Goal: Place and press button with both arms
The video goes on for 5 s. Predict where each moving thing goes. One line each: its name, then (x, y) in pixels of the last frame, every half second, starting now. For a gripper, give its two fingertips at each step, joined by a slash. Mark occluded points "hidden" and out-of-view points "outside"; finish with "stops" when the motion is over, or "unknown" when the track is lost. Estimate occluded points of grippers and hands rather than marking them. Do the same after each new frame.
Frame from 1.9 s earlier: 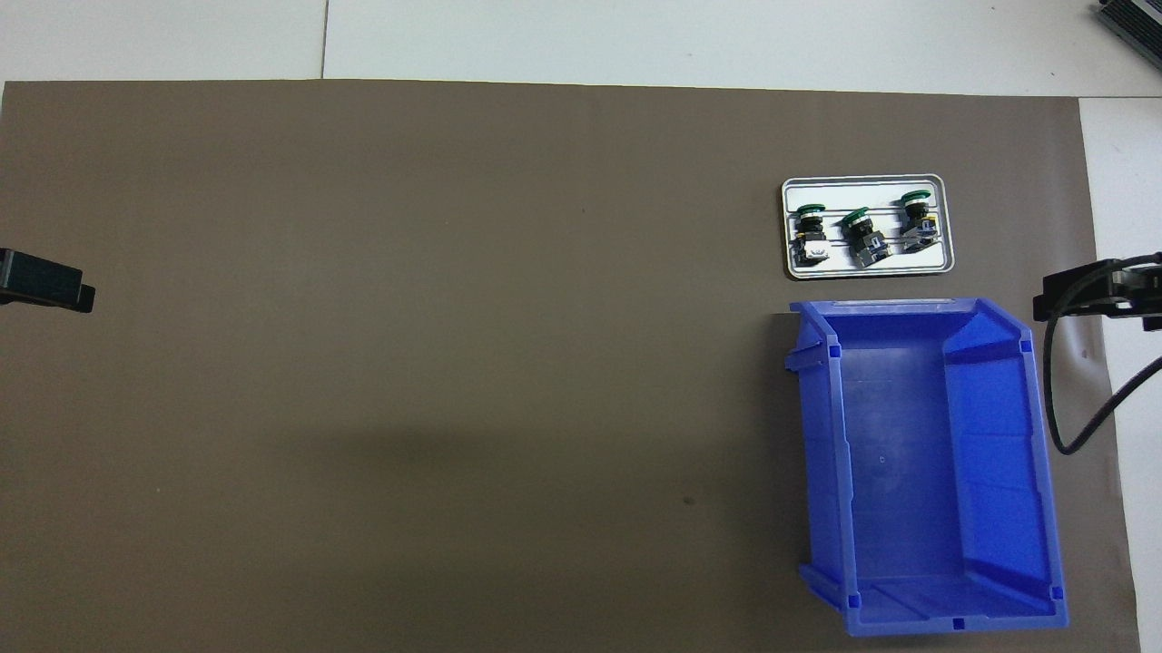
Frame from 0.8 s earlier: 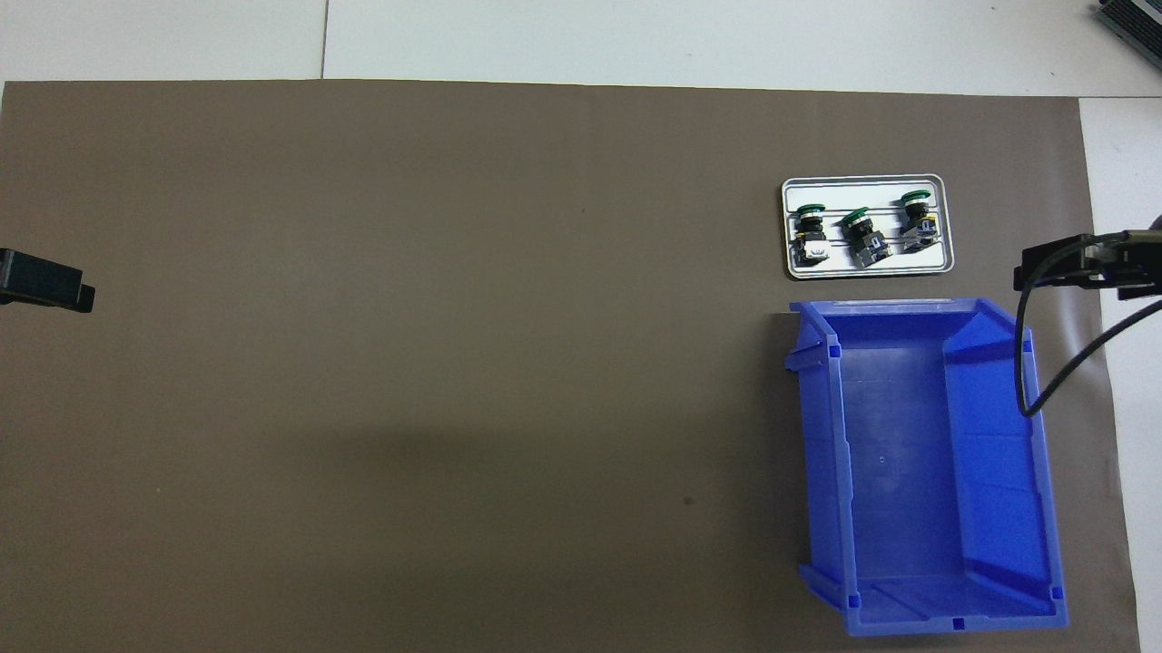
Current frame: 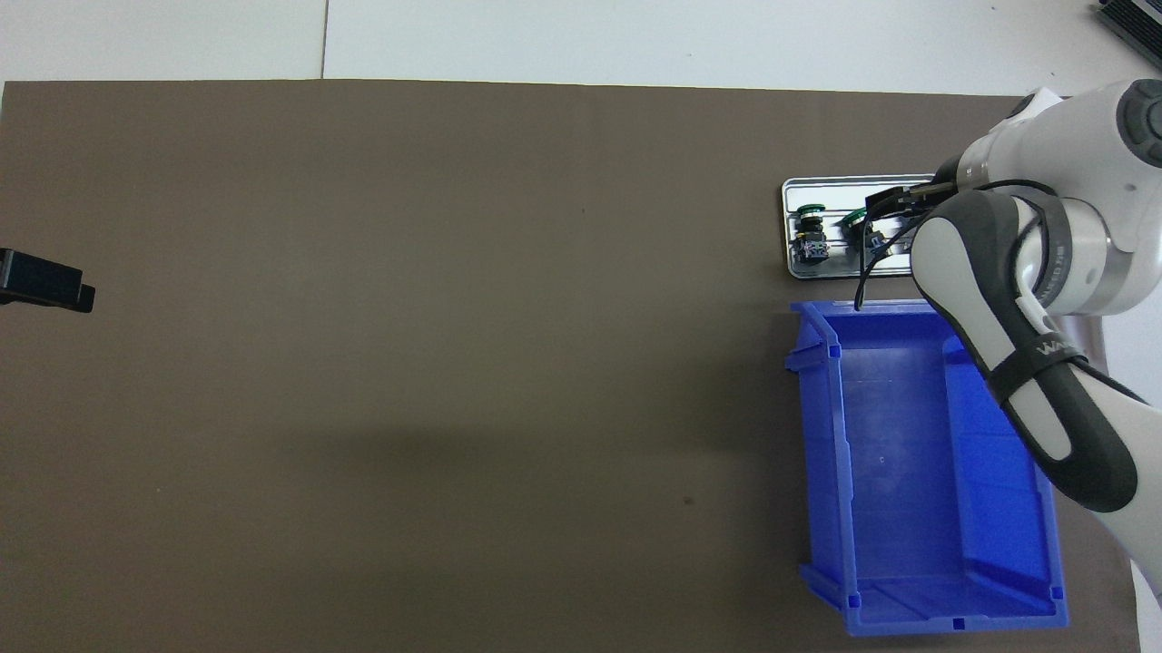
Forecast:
green push button: (866, 238) (866, 238) (868, 236) (870, 234) (868, 201) (837, 176) hidden hidden (499, 363) stops
robot's right gripper: (939, 207)/(872, 215) (904, 230)/(845, 243) (893, 236)/(841, 249) (882, 237)/(861, 241) (909, 191)/(886, 187) (845, 183)/(829, 164) (669, 236)/(664, 210) (546, 335)/(548, 310) (492, 379)/(493, 356) (495, 382)/(495, 360) (496, 393)/(489, 338)

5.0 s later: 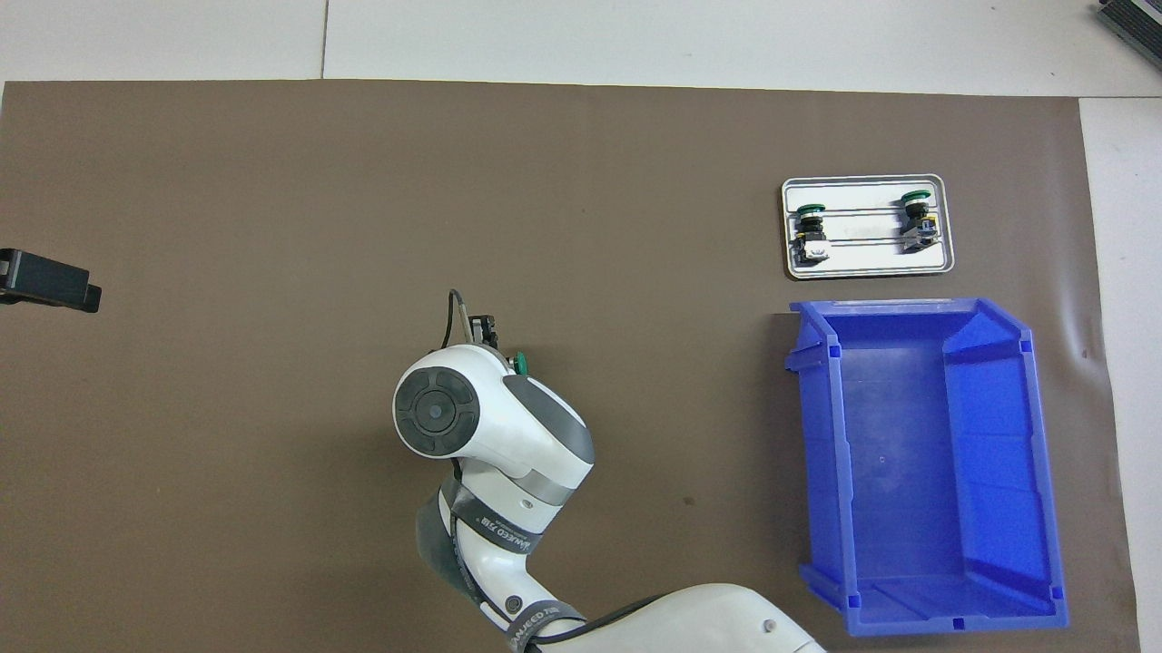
robot's left gripper: (84, 298)/outside (142, 303)/(46, 273) (272, 351)/(215, 285) (399, 370)/(372, 296) (479, 397)/(461, 327) (515, 402)/(501, 337) (530, 398)/(514, 337) (540, 401)/(524, 344) (537, 399)/(522, 347) (530, 380)/(522, 355) (514, 341)/(503, 315)
robot's right gripper: (496, 393)/(491, 341) (541, 325)/(518, 257) (725, 244)/(677, 183) (947, 224)/(871, 180) (1145, 264)/(1043, 239) outside/(1082, 300) outside/(1061, 298) (1152, 312)/(1048, 300) stops

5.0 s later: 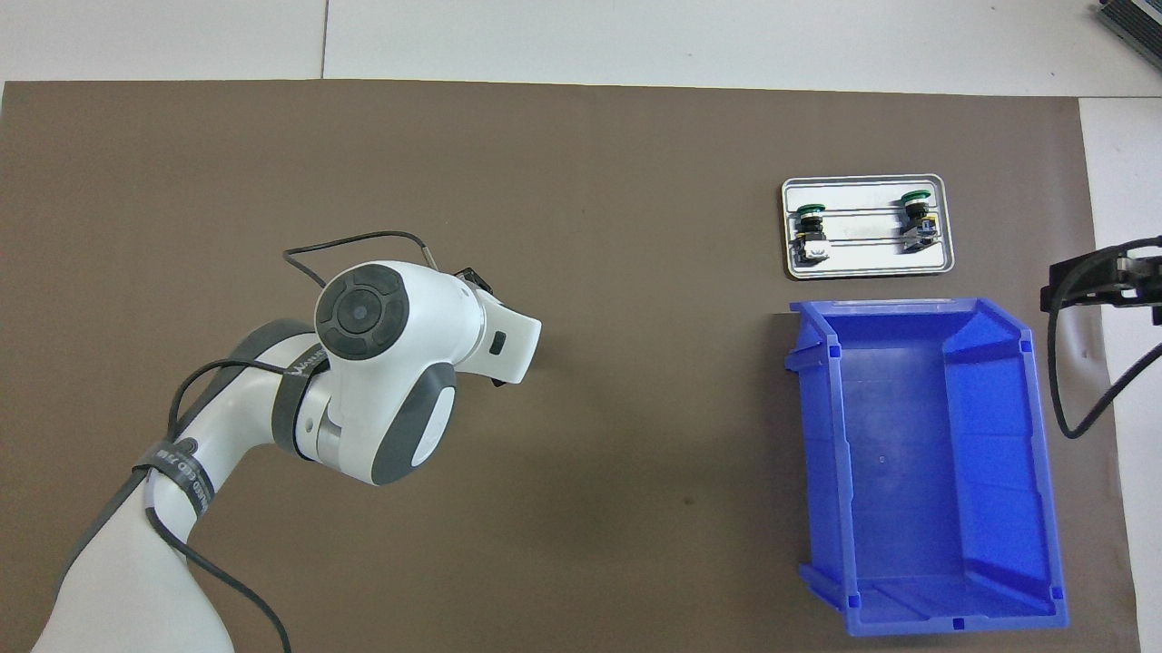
green push button: hidden hidden (409, 307) (408, 325) (422, 347) (424, 355) (418, 353) stops
robot's left gripper: (514, 339)/(502, 314) (477, 309)/(462, 288) (418, 305)/(405, 284) (422, 328)/(411, 306) (437, 357)/(427, 334) (433, 356)/(422, 333) (429, 357)/(417, 333) (418, 359)/(403, 332) (385, 343)/(369, 317) (356, 336)/(337, 309) (357, 320)/(338, 302)

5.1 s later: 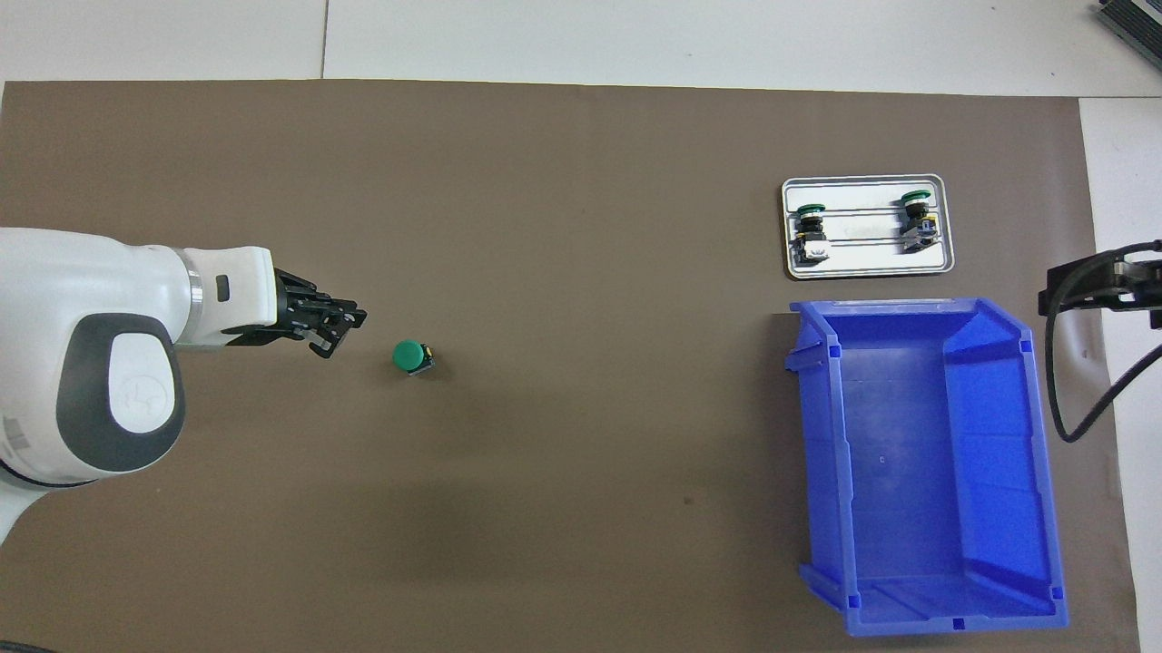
robot's left gripper: (360, 317)/(349, 306) (388, 332)/(387, 331) (398, 348)/(398, 347) (415, 356)/(414, 356) (408, 358)/(408, 358) (370, 355)/(370, 355) (313, 350)/(300, 339) (280, 350)/(208, 331) (224, 311)/(137, 304) (151, 277)/(48, 272) (137, 283)/(31, 279)
robot's right gripper: (1152, 317)/(1048, 305) (1152, 319)/(1048, 306) (1154, 319)/(1049, 307) (1154, 319)/(1049, 307) (1154, 319)/(1049, 307) (1154, 319)/(1050, 307) (1154, 319)/(1050, 307) (1154, 319)/(1050, 307) (1154, 319)/(1050, 307) (1153, 317)/(1049, 303) (958, 291)/(864, 276)

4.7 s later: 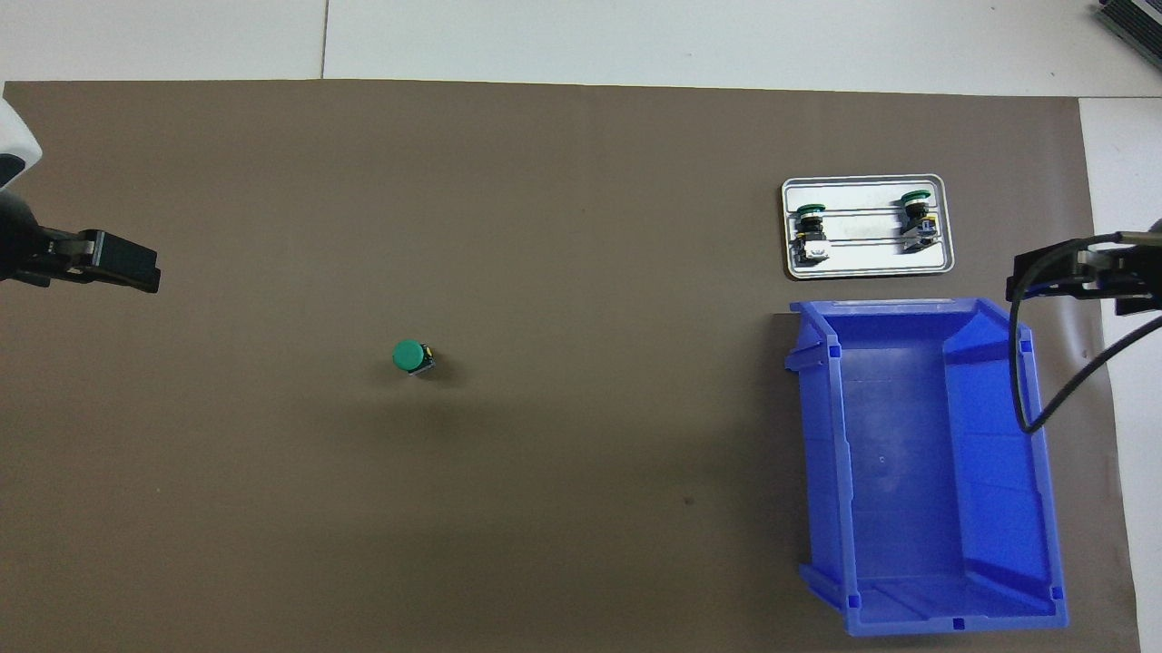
green push button: (414, 357) (414, 357) (414, 357) (414, 357) (414, 357) (414, 357) (414, 357) (414, 357) (430, 321) (526, 237) (685, 186)
robot's left gripper: (146, 279)/(42, 274) (138, 291)/(32, 286) (134, 305)/(30, 302) (139, 306)/(35, 302) (128, 306)/(24, 304) stops
robot's right gripper: (1114, 303)/(1011, 290) (802, 286)/(715, 271) (565, 299)/(488, 293) (447, 357)/(375, 368) (438, 346)/(372, 372) (447, 332)/(383, 359) (438, 340)/(384, 365) (428, 343)/(393, 359) (431, 326)/(403, 338) (535, 221)/(500, 226) (705, 173)/(669, 175)

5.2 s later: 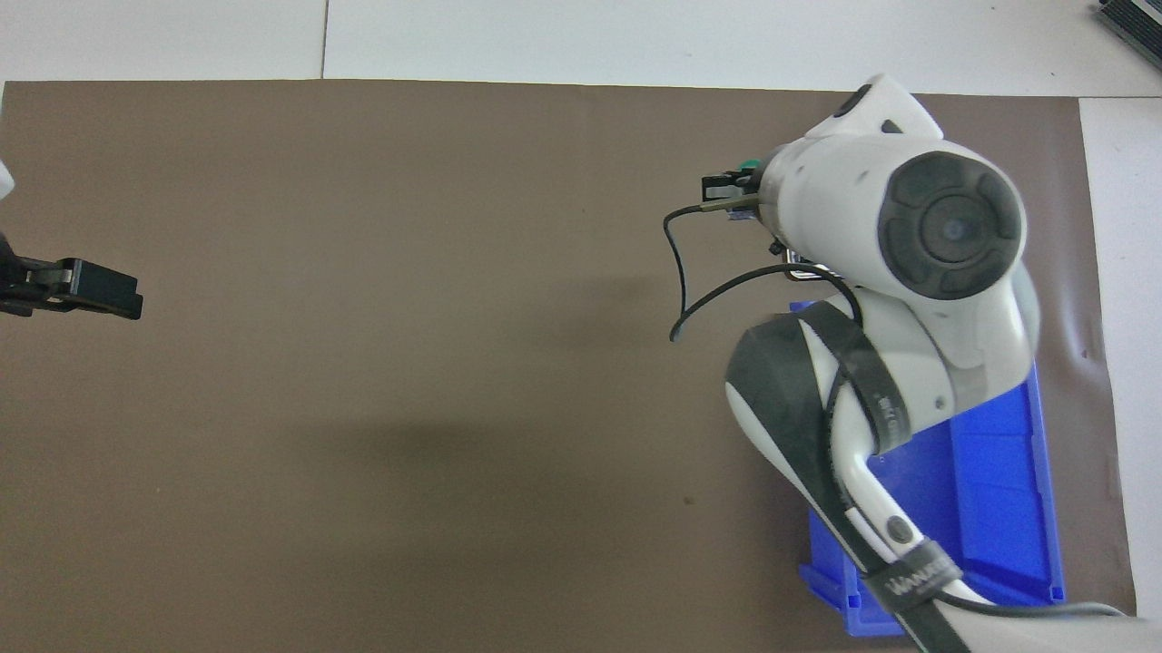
green push button: (748, 181) (920, 275) (917, 340) (904, 379) (894, 398) stops
robot's right gripper: (784, 182)/(747, 185) (950, 270)/(914, 275) (933, 344)/(902, 347) (924, 375)/(895, 378) (921, 390)/(885, 393) (941, 388)/(876, 393) (977, 349)/(905, 347) (1066, 320)/(979, 313) outside/(1075, 305) outside/(1065, 306) (1151, 315)/(1048, 308)

